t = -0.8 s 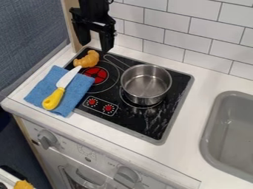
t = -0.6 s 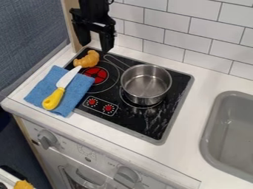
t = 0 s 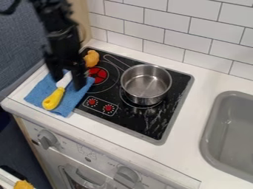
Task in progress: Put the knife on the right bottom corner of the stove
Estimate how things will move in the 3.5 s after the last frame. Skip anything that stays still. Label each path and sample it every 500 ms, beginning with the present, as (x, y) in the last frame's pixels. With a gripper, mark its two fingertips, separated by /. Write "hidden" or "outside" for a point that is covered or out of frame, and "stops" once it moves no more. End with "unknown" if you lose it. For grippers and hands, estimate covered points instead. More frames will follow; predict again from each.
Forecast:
toy knife with yellow handle: (61, 88) (61, 88) (60, 88) (74, 83) (107, 90) (157, 114) (164, 118) (158, 120)
blue cloth: (60, 91) (60, 91) (60, 91) (63, 93) (66, 95) stops
black robot gripper: (58, 80)/(80, 89) (43, 93)/(64, 102) (44, 98)/(60, 105) (58, 95)/(72, 101) (89, 102)/(102, 109) (137, 134)/(150, 143) (144, 136)/(159, 146) (137, 132)/(156, 144)

